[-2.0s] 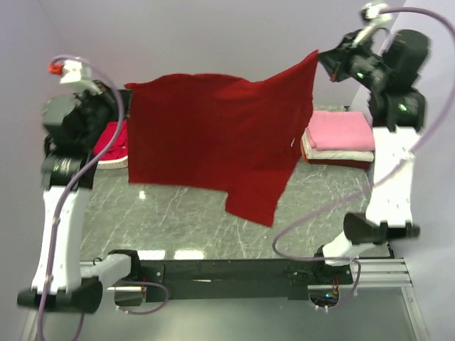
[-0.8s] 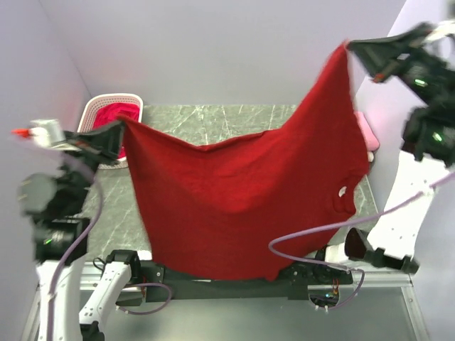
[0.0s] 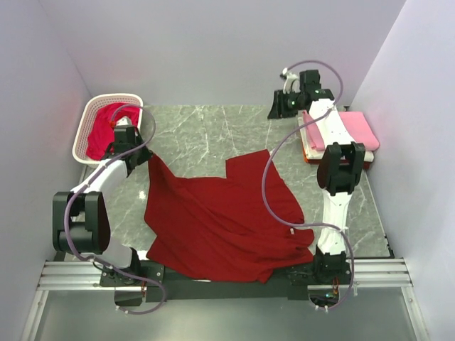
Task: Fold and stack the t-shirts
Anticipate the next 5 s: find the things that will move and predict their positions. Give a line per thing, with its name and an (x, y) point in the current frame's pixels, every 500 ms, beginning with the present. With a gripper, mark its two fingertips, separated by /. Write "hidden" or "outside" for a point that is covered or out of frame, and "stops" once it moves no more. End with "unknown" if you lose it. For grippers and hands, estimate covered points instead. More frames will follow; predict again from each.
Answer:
dark red t-shirt: (226, 222) (226, 222) (226, 222) (226, 217) (230, 196) (262, 179) (256, 184) (221, 199) (217, 196) stops
robot's left gripper: (150, 153)/(150, 153) (153, 151)/(153, 151) (153, 151)/(153, 151) (153, 151)/(153, 151) (137, 121)/(137, 121) (78, 109)/(78, 109) (99, 114)/(99, 114) (138, 155)/(138, 155) (133, 150)/(133, 150) (134, 149)/(134, 149) (129, 152)/(129, 152)
robot's right gripper: (268, 118)/(274, 118) (264, 147)/(270, 146) (263, 153)/(269, 152) (265, 155)/(265, 155) (279, 99)/(279, 99) (418, 64)/(418, 64) (361, 47)/(361, 47) (262, 104)/(262, 104) (263, 108)/(263, 108) (268, 106)/(268, 106) (270, 122)/(270, 122)

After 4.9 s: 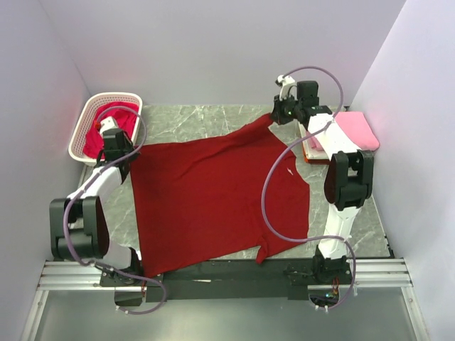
dark red t-shirt: (217, 195) (217, 196) (217, 198) (217, 202) (217, 204) (217, 206) stops
robot's left gripper: (131, 150)/(131, 150) (126, 156)/(126, 156) (126, 159)/(126, 159) (127, 165)/(127, 165) (129, 169)/(129, 169) (129, 170)/(129, 170) (129, 174)/(129, 174) (129, 178)/(130, 177) (119, 181)/(131, 168) (120, 156)/(135, 146) (133, 163)/(151, 160)
robot's right gripper: (270, 118)/(270, 118) (272, 121)/(272, 121) (274, 129)/(274, 129) (277, 134)/(277, 134) (277, 140)/(277, 140) (278, 148)/(278, 148) (279, 152)/(279, 152) (279, 157)/(279, 157) (283, 170)/(283, 170) (285, 190)/(289, 185) (266, 172)/(271, 165)

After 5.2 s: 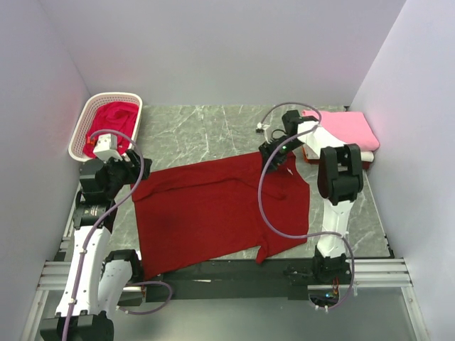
robot's right gripper: (261, 175)/(266, 169) (252, 175)/(258, 170) (252, 175)/(254, 174) (249, 190)/(249, 190) (240, 205)/(242, 199) (243, 189)/(248, 183) (242, 193)/(246, 188) (243, 193)/(243, 193) (236, 192)/(236, 192) (236, 193)/(238, 190) (234, 195)/(235, 193)

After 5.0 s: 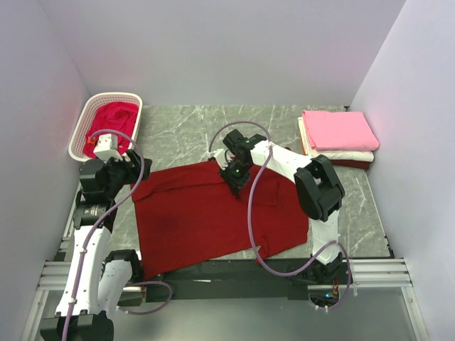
robot's right gripper: (234, 195)/(235, 193) (234, 196)/(237, 193) (232, 197)/(235, 193) (233, 199)/(234, 197) (234, 200)/(236, 198) (228, 197)/(228, 197) (226, 200)/(229, 196) (280, 157)/(286, 155) (282, 157)/(288, 156) (287, 153)/(287, 153) (289, 143)/(289, 143)

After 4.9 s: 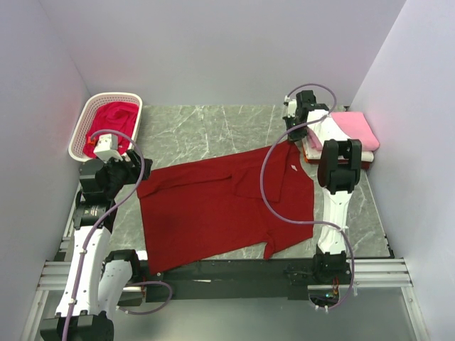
dark red t-shirt: (223, 205) (231, 198) (231, 198) (231, 198) (231, 198) (229, 196) (216, 184) (205, 179) stops
robot's left gripper: (133, 162)/(150, 160) (135, 163)/(152, 161) (182, 131)/(198, 133) (233, 135)/(242, 139) (238, 144)/(245, 148) (241, 149)/(242, 150) (219, 137)/(219, 137) (180, 112)/(197, 113) (206, 171)/(220, 175) (203, 228)/(218, 234) (199, 214)/(216, 219)
robot's right gripper: (289, 143)/(289, 143) (285, 132)/(288, 131) (276, 126)/(286, 121) (280, 159)/(288, 151) (280, 167)/(288, 159) (282, 166)/(290, 159) (282, 168)/(289, 162) (271, 185)/(276, 174) (291, 173)/(300, 168) (286, 169)/(296, 167) (278, 160)/(278, 160)

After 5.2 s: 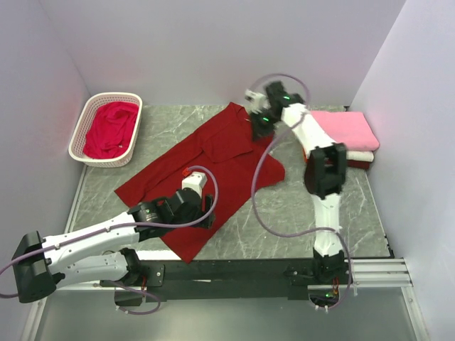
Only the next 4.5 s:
dark red t-shirt: (203, 178) (201, 178) (201, 178) (203, 180) (209, 187) (210, 189) (210, 189) (210, 189) (206, 188) (205, 188)
robot's left gripper: (197, 212)/(214, 216) (192, 218)/(209, 222) (193, 219)/(210, 224) (195, 229)/(211, 234) (198, 227)/(214, 233) (199, 239)/(214, 246) (198, 240)/(213, 248) (198, 238)/(213, 245) (198, 233)/(214, 239) (198, 229)/(214, 235)
robot's right gripper: (251, 142)/(254, 141) (258, 155)/(265, 152) (263, 162)/(271, 160) (275, 173)/(275, 173) (284, 203)/(289, 201) (289, 181)/(302, 172) (291, 197)/(298, 194) (290, 198)/(290, 198) (238, 182)/(242, 179) (254, 176)/(263, 167)

